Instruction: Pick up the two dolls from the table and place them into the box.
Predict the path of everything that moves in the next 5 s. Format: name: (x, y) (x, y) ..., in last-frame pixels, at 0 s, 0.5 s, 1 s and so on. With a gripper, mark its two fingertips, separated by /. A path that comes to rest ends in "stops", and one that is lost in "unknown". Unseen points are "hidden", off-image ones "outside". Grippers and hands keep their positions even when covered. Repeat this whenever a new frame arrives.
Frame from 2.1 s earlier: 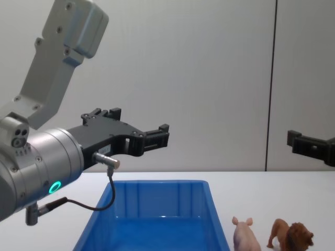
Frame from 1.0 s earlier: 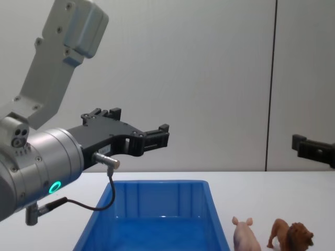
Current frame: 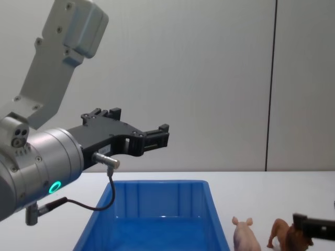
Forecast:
brown toy lion: (291, 238) (291, 238) (291, 238) (290, 237) (288, 200) (252, 166) (211, 167) (174, 219) (159, 241) stops
robot's right gripper: (295, 222)/(334, 209) (288, 240)/(327, 227) (281, 244)/(316, 233) (283, 240)/(300, 235) (282, 207)/(299, 201) (254, 149)/(270, 144) (201, 153)/(217, 149) (177, 173)/(209, 163) (212, 177)/(247, 165) (240, 206)/(276, 191) (243, 241)/(279, 224)

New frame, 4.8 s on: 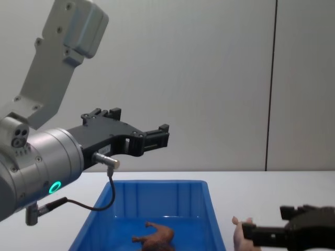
brown toy lion: (157, 241) (157, 241) (157, 241) (157, 241) (157, 241) (155, 242) (151, 243) (147, 244) stops
pink toy pig: (246, 239) (247, 238) (248, 236) (249, 219) (235, 181) (207, 168) (188, 194) (169, 220) (165, 225) stops
robot's left gripper: (119, 114)/(163, 130) (119, 114)/(163, 130) (119, 114)/(163, 130) (119, 114)/(163, 130) (119, 114)/(163, 130) (119, 114)/(163, 130) (119, 114)/(163, 130) (119, 114)/(163, 130) (116, 115)/(161, 132) (75, 137)/(121, 156) (33, 180)/(81, 200)
robot's right gripper: (244, 230)/(280, 214) (239, 247)/(272, 232) (242, 248)/(259, 242) (248, 234)/(263, 230) (234, 185)/(249, 182) (195, 161)/(211, 158) (172, 165)/(202, 158) (205, 166)/(239, 153) (231, 169)/(264, 154) (239, 169)/(272, 154) (241, 170)/(274, 154)

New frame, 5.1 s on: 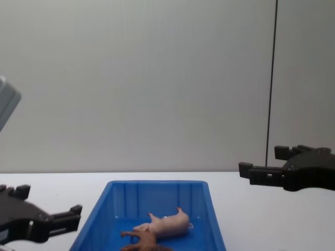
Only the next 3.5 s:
small blue toy: hidden hidden hidden hidden hidden (40, 241) (61, 195) (103, 161)
robot's left gripper: (27, 189)/(75, 209) (9, 213)/(57, 231) (4, 225)/(52, 243) (17, 239)/outside outside (36, 245)/outside (58, 178)/(74, 185) (111, 134)/(136, 145)

